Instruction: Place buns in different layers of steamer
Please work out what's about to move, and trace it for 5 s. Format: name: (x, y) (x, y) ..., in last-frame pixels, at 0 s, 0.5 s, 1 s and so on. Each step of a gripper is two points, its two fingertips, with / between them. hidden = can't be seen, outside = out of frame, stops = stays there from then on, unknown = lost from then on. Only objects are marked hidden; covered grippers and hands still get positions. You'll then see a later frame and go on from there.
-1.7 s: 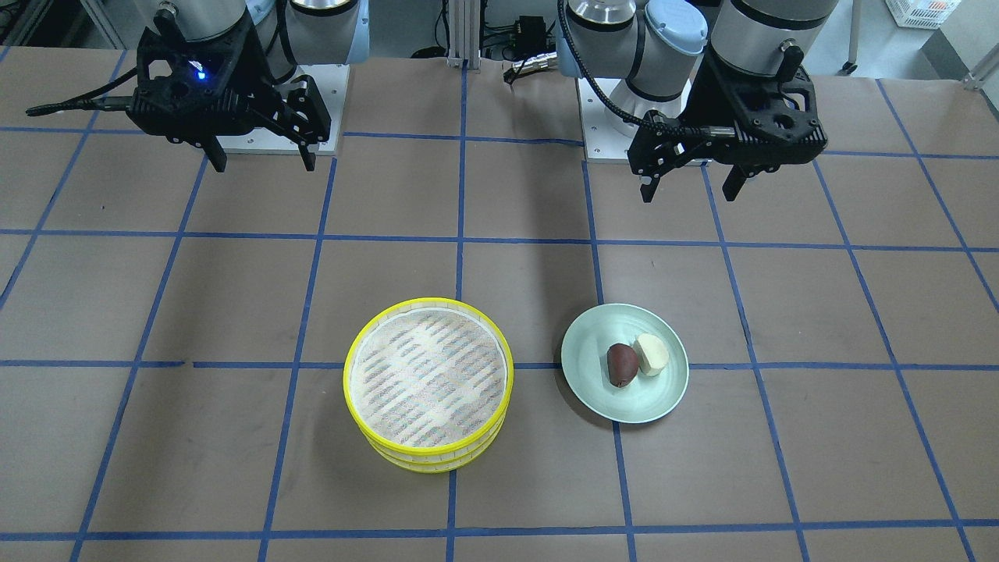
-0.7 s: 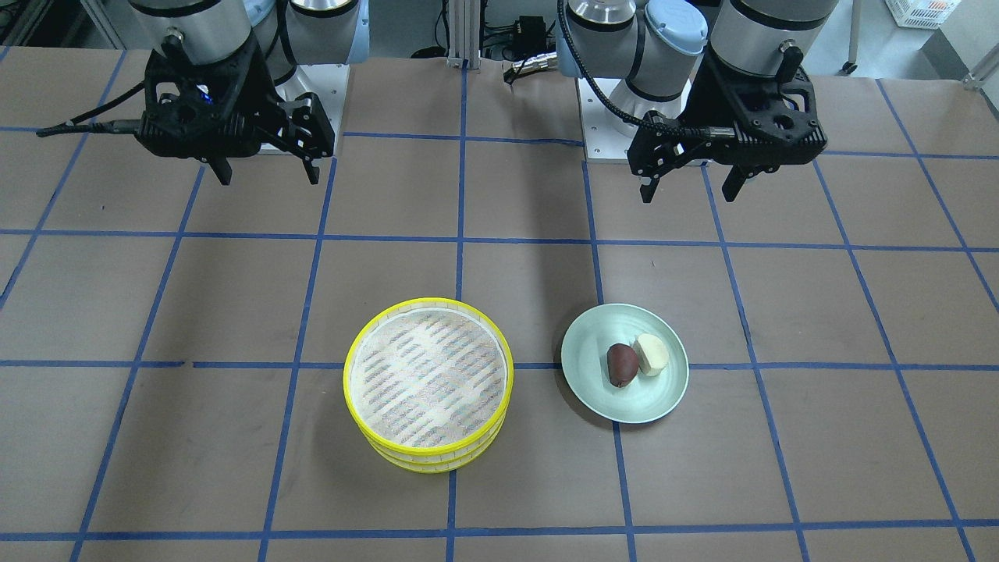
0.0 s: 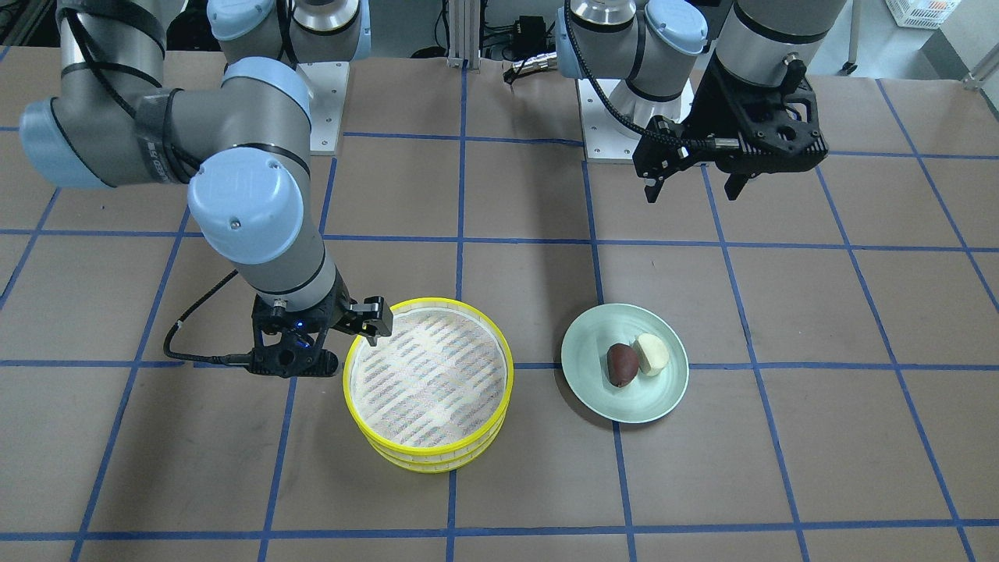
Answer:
yellow-rimmed steamer layer: (428, 379) (424, 369) (420, 358) (371, 341) (289, 314) (241, 283) (211, 261) (209, 252) stops
robot's left gripper: (725, 197)/(652, 200) (761, 233)/(695, 242) (763, 302)/(703, 317) (734, 345)/(688, 359) (705, 352)/(665, 365) (689, 351)/(650, 363) (684, 353)/(647, 364) (681, 353)/(644, 365) (678, 354)/(643, 366) (675, 355)/(642, 366) (661, 360)/(654, 363)
robot's right gripper: (372, 335)/(308, 334) (372, 349)/(329, 347) (353, 348)/(346, 348) (315, 332)/(307, 331) (176, 303)/(169, 303) (122, 271)/(113, 272) (116, 262)/(108, 263) (114, 250)/(106, 251) stops

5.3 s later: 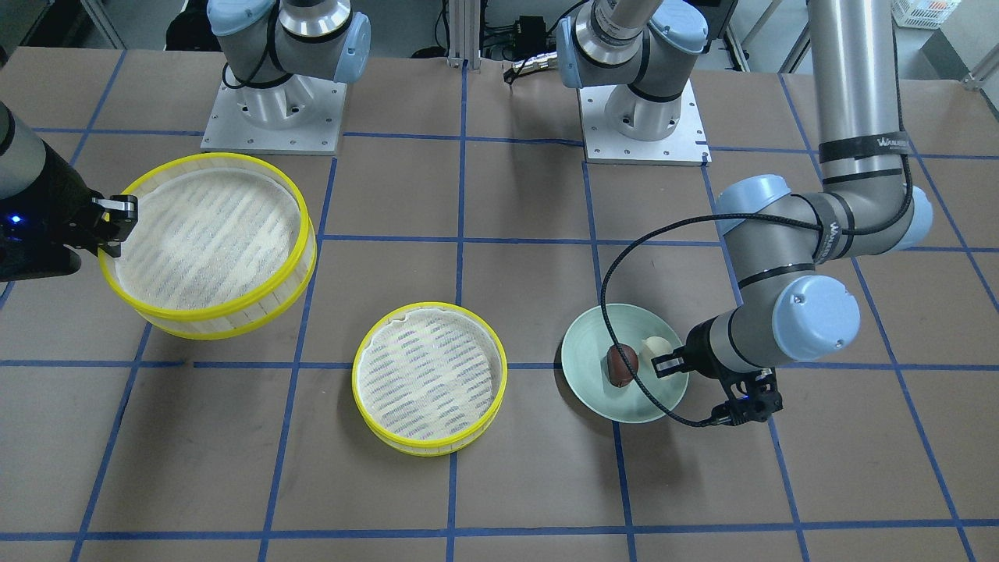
yellow-rimmed steamer layer: (208, 245) (208, 245) (208, 245) (208, 245) (223, 254) (240, 264) (258, 275) (315, 300) (380, 328) (443, 356) (436, 356)
white bun: (657, 353) (615, 360) (573, 368) (531, 376) (503, 381) (476, 387) (449, 392) hidden hidden hidden hidden
robot's left gripper: (672, 364)/(668, 366) (692, 355)/(688, 356) (592, 359)/(589, 360) (504, 376)/(500, 376) (452, 377)/(447, 377) (470, 376)/(428, 378) (557, 382)/(496, 388) (658, 372)/(594, 371) (680, 366)/(620, 350) (650, 360)/(596, 342) (638, 366)/(590, 348)
robot's right gripper: (116, 249)/(107, 250) (116, 249)/(108, 250) (117, 248)/(108, 249) (116, 248)/(108, 249) (117, 248)/(109, 249) (117, 249)/(109, 250) (155, 264)/(147, 265) (288, 326)/(281, 326) (352, 353)/(345, 352) (366, 350)/(359, 350) (355, 352)/(349, 353)

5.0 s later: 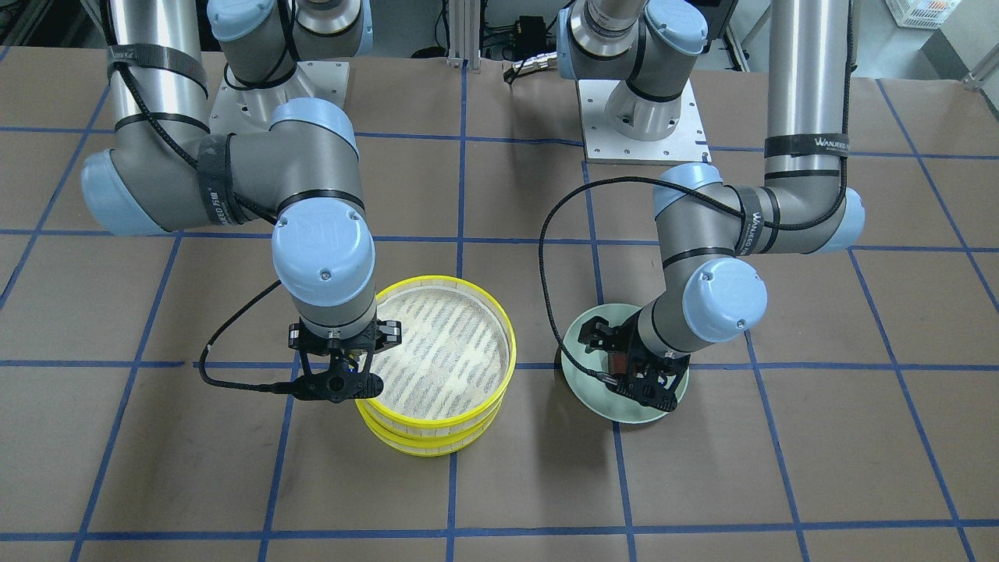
yellow-rimmed steamer layer: (435, 356) (434, 356) (433, 358) (431, 361) (430, 363) (430, 365) (429, 367) stops
dark brown bun: (621, 364) (621, 364) hidden hidden hidden hidden (655, 357) (652, 354) (652, 355) (651, 356) (631, 355)
robot's left gripper: (638, 367)/(590, 349) (636, 374)/(592, 355) (625, 371)/(609, 365) (633, 371)/(626, 369) (652, 364)/(646, 363) (660, 358)/(654, 357) (661, 350)/(655, 349) stops

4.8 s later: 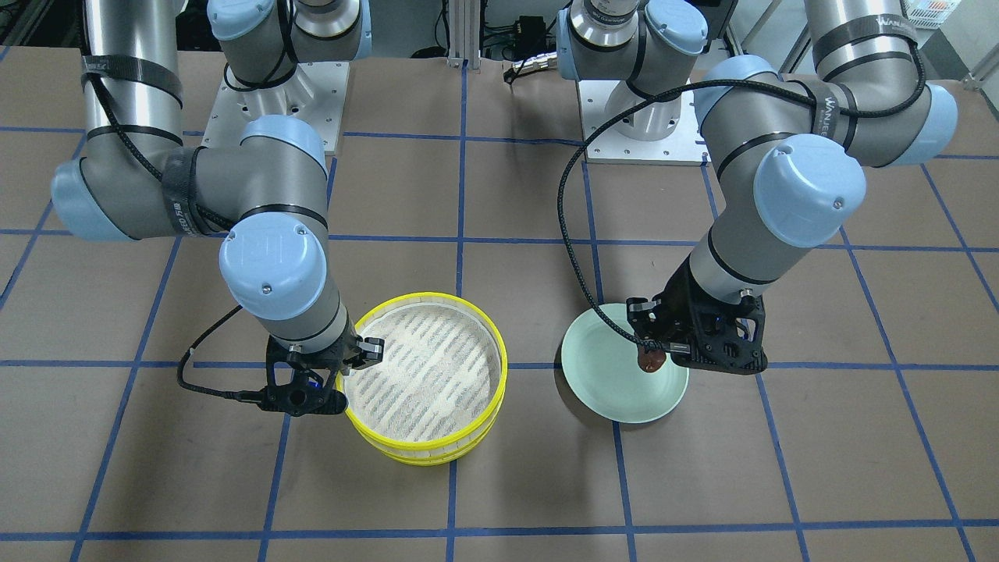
dark brown bun: (651, 356) (608, 354) (565, 351) (522, 352) (482, 362) (473, 353) (465, 345) (439, 358) (410, 375) (381, 392) (373, 397)
robot's left gripper: (655, 348)/(649, 347) (654, 348)/(648, 347) (598, 343)/(592, 343) (523, 345)/(517, 345) (486, 357)/(480, 358) (501, 357)/(461, 359) (485, 334)/(423, 339) (461, 322)/(398, 325) (538, 329)/(472, 330) (635, 285)/(566, 286) (689, 215)/(616, 219)
robot's right gripper: (346, 367)/(340, 366) (345, 364)/(339, 363) (345, 363)/(340, 362) (346, 362)/(340, 361) (350, 361)/(345, 360) (350, 353)/(335, 351) (339, 274)/(267, 268) (315, 213)/(232, 210) (310, 208)/(226, 205) (310, 207)/(227, 204) (311, 199)/(229, 195)

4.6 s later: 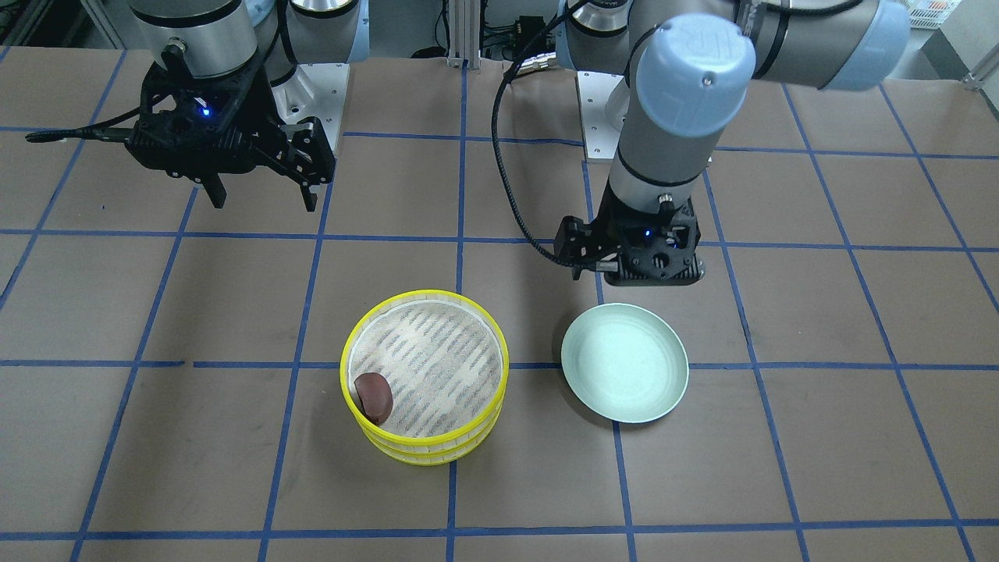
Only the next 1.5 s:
robot's left gripper: (652, 266)/(582, 269) (696, 206)/(623, 209) (701, 191)/(629, 190) (704, 188)/(632, 188)
robot's right gripper: (310, 207)/(227, 204) (311, 194)/(229, 191) (311, 187)/(230, 183) (312, 185)/(230, 182)

